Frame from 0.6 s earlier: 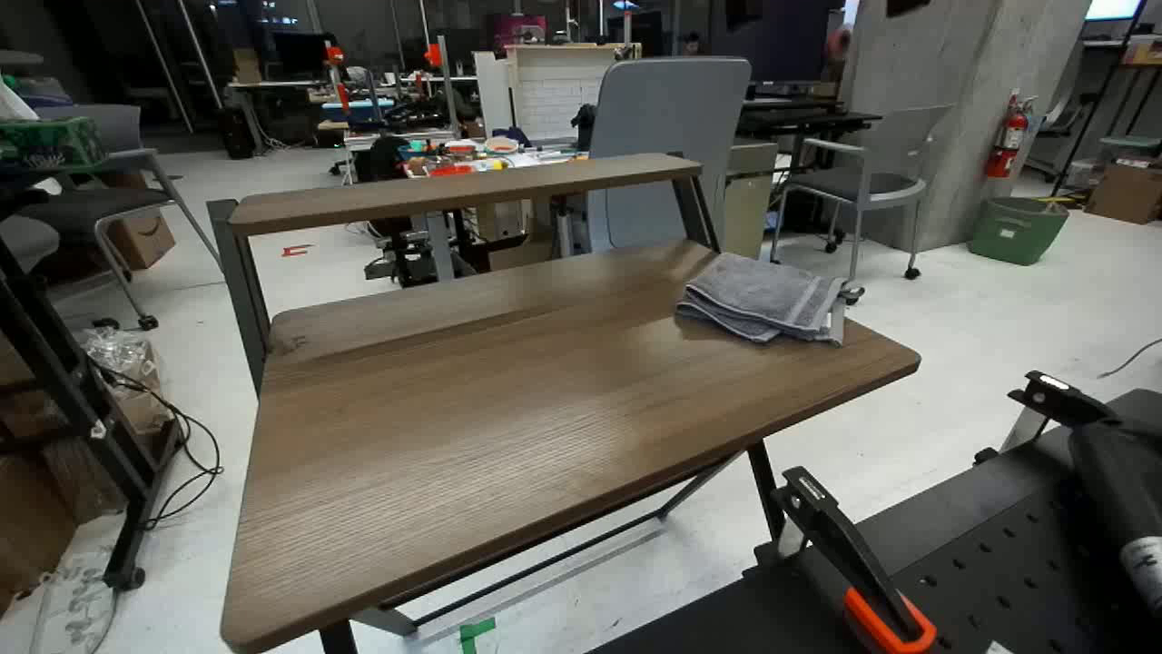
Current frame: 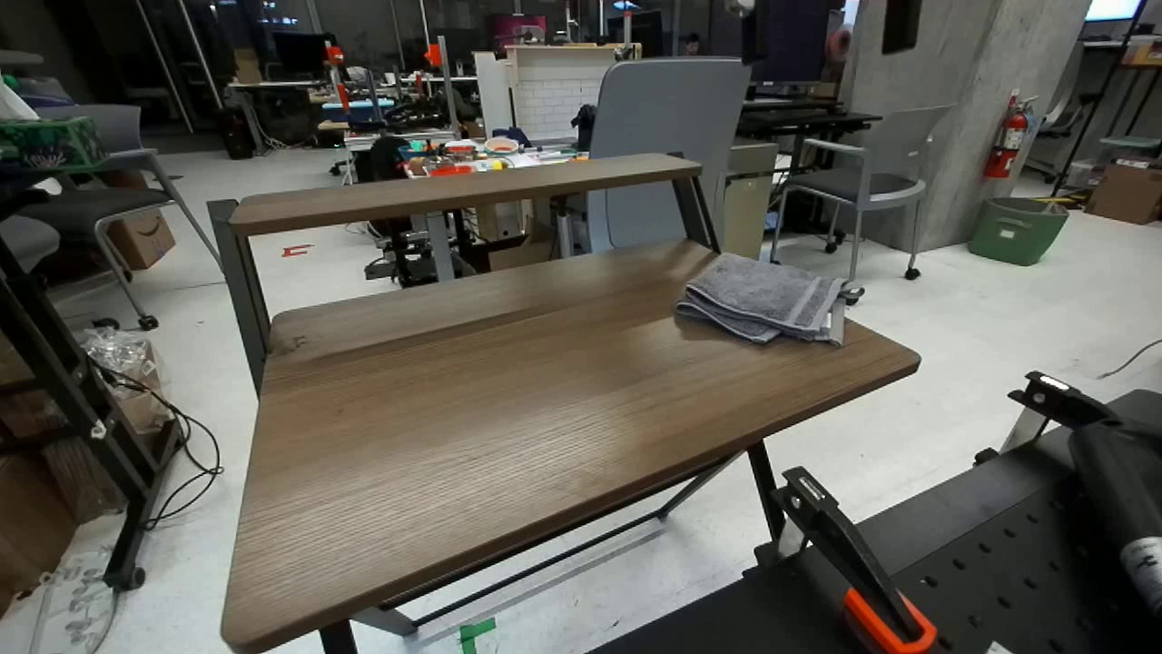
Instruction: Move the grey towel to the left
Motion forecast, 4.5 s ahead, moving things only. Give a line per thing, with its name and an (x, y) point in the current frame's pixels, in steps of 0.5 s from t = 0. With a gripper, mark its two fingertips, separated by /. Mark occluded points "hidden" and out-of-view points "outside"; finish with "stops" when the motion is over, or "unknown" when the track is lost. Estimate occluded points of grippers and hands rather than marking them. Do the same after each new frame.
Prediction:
grey towel: (763, 298) (763, 298) (763, 298) (763, 298) (763, 298) (752, 299) (711, 306) (610, 335) (541, 353) (500, 360)
gripper: (898, 51)/(767, 63) (845, 131)/(745, 130) (859, 175)/(770, 168) (876, 219)/(792, 211) (854, 263)/(778, 251) (816, 295)/(747, 282) (751, 316)/(685, 304) (653, 348)/(583, 339) (570, 374)/(493, 370) (536, 360)/(456, 357)

